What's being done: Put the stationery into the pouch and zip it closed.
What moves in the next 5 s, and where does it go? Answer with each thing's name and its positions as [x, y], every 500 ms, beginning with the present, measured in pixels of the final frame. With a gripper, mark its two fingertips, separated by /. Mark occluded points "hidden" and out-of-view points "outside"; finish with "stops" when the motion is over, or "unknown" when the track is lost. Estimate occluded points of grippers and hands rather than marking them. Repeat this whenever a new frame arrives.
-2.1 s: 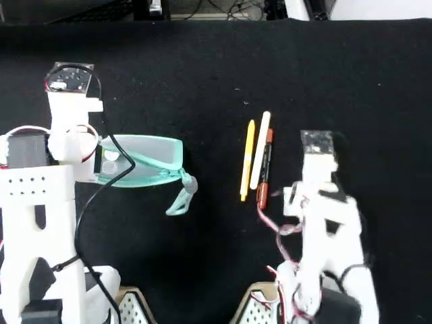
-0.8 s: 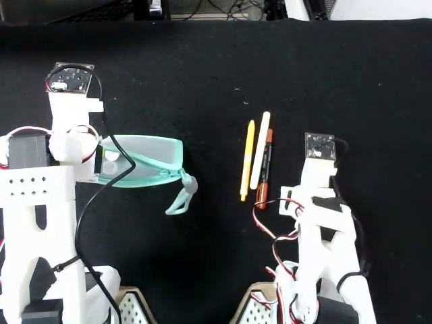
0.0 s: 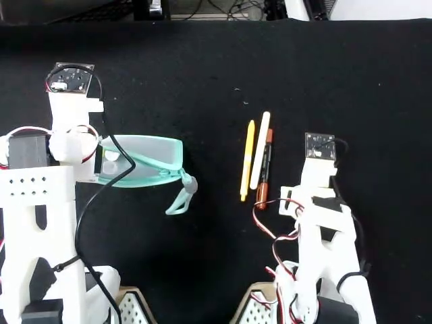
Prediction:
white eraser with teal sleeve: hidden hidden hidden hidden hidden [319, 202] hidden hidden hidden [327, 194] [325, 196]
right gripper: [301, 196]/[310, 197] [304, 186]/[314, 186] [303, 192]/[317, 190] [302, 199]/[320, 194] [303, 205]/[325, 198] [316, 200]/[338, 196] [333, 185]/[355, 185] [332, 187]/[351, 188] [335, 182]/[348, 183] [322, 187]/[334, 187] [320, 189]/[333, 190]

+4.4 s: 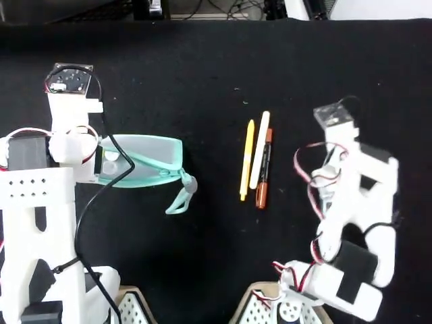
white eraser with teal sleeve: [327, 193] [326, 196] [324, 198] [323, 200] [315, 165] [251, 177] [187, 189] [146, 189] [137, 171] hidden hidden
right gripper: [322, 186]/[335, 187] [320, 189]/[333, 189] [319, 191]/[332, 191] [317, 193]/[330, 194] [307, 166]/[322, 164] [241, 180]/[255, 171] [176, 193]/[189, 178] [133, 194]/[145, 174] [125, 176]/[135, 156] [132, 169]/[149, 140] [237, 135]/[250, 129]

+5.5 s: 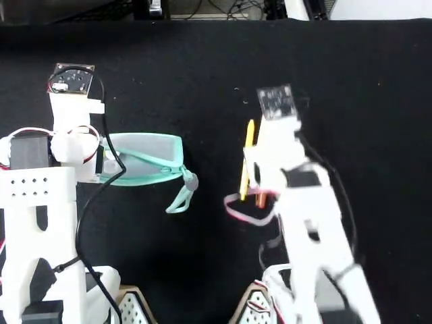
yellow pen: [247, 160] [245, 171] [243, 182] [240, 194] [240, 197] [247, 194] [251, 157] [207, 165] [172, 179] [158, 179] [153, 178]
right gripper: [255, 148]/[277, 145] [245, 155]/[264, 151] [235, 162]/[252, 157] [225, 169]/[240, 163] [226, 171]/[234, 168] [230, 169]/[238, 165] [233, 138]/[244, 132] [195, 162]/[209, 150] [161, 181]/[173, 167] [144, 179]/[154, 164] [134, 176]/[144, 161]

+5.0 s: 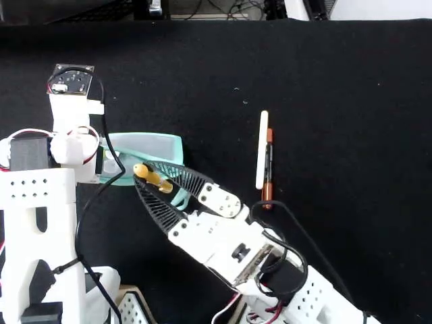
yellow pen: [153, 178] [137, 169] [138, 154] [139, 158] [133, 152] [130, 157] stops
white pen: [262, 150] [262, 150] [262, 150] [262, 150] [262, 150] [262, 150] [262, 150] [263, 149] [267, 143] [265, 143] [235, 167]
right gripper: [134, 176]/[144, 161] [120, 171]/[130, 155] [119, 150]/[129, 136] [135, 172]/[157, 148] [185, 167]/[223, 138] [269, 138]/[299, 135] [259, 124]/[279, 122] [260, 123]/[270, 122] [262, 114]/[272, 114] [258, 114]/[268, 112] [227, 146]/[241, 137]

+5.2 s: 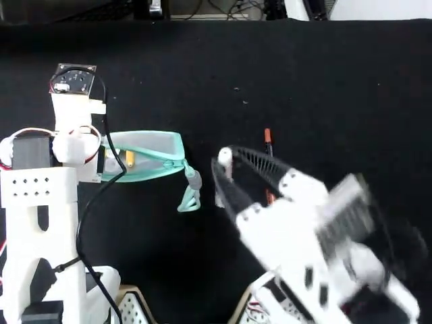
white pen: [223, 176] [180, 185] [145, 159] [142, 160] [138, 159] stops
black marker with brown cap: [271, 169] [271, 169] [271, 169] [271, 169] [271, 169] [271, 169] [271, 169] [274, 169] [274, 169] [261, 169] [196, 181]
right gripper: [214, 159]/[229, 147] [189, 189]/[199, 171] [138, 163]/[150, 146] [166, 163]/[183, 138] [233, 138]/[252, 127] [259, 138]/[282, 133] [263, 139]/[283, 136] [267, 140]/[281, 138] [262, 141]/[272, 138] [240, 144]/[253, 137] [186, 179]/[198, 167]

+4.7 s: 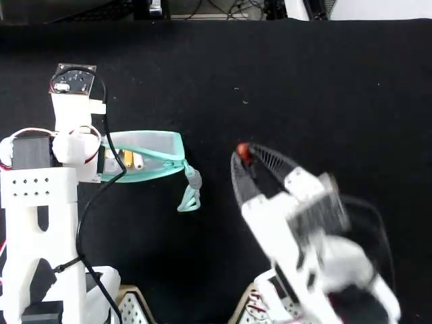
white pen: [138, 159] [138, 159] [138, 159] [142, 153] [146, 147] [148, 146] [149, 145] [149, 146] [146, 146] [144, 144] [142, 139]
black marker with brown cap: [250, 167] [160, 191] [138, 184] [139, 180] [139, 176] [132, 175] [128, 175] [126, 177] [123, 179] stops
right gripper: [235, 153]/[248, 144] [153, 197]/[164, 182] [129, 188]/[139, 173] [131, 188]/[138, 171] [134, 185]/[142, 166] [145, 173]/[162, 150] [157, 168]/[180, 141] [163, 171]/[183, 146] [160, 183]/[172, 158] [163, 190]/[171, 166] [171, 181]/[176, 163]

